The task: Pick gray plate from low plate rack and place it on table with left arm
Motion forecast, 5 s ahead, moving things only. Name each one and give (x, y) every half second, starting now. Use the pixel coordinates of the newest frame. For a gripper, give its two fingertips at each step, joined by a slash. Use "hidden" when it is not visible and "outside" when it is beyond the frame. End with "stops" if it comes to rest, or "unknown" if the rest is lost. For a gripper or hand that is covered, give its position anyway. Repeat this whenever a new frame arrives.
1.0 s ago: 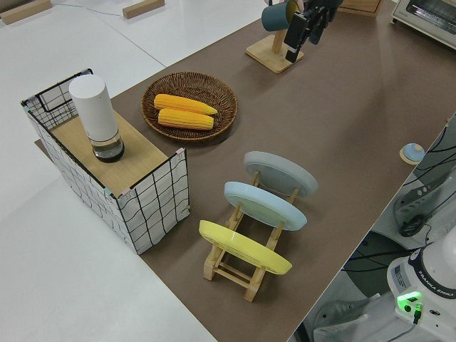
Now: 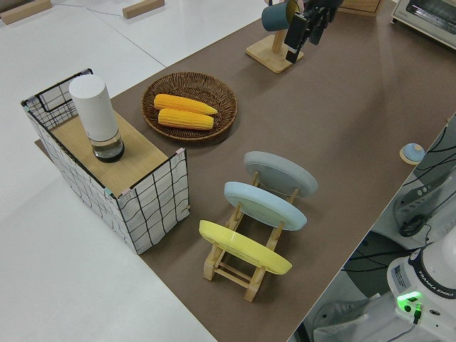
gray plate: (281, 175) (281, 175) (281, 175) (281, 175) (281, 175) (281, 175) (281, 174) (282, 174) (283, 173) (286, 165) (295, 141)
black robot gripper: (291, 61)/(313, 43) (282, 71)/(307, 54) (274, 81)/(301, 66) (271, 99)/(297, 83) (268, 118)/(294, 101) (266, 145)/(289, 128) (266, 164)/(283, 149) (270, 165)/(278, 157) (271, 166)/(275, 161) (273, 161)/(277, 156) (282, 144)/(286, 139)

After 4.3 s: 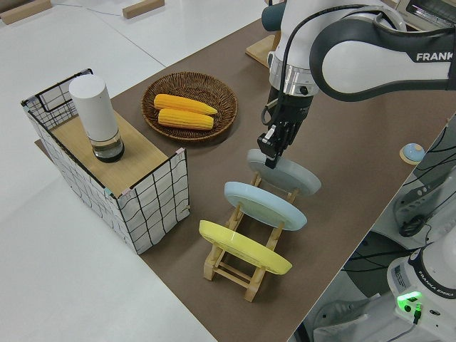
gray plate: (284, 172) (292, 149) (300, 125) (308, 103) (316, 105) (323, 109) (332, 125) (338, 138) (335, 145) (334, 145) (332, 148)
black robot gripper: (270, 167)/(274, 162) (279, 150)/(283, 145) (288, 133)/(292, 128) (297, 117)/(300, 112) (305, 119)/(308, 114) (313, 124)/(316, 119) (323, 140)/(326, 135) (330, 153)/(332, 148) (327, 158)/(329, 152) (324, 159)/(330, 146) (316, 153)/(325, 138)

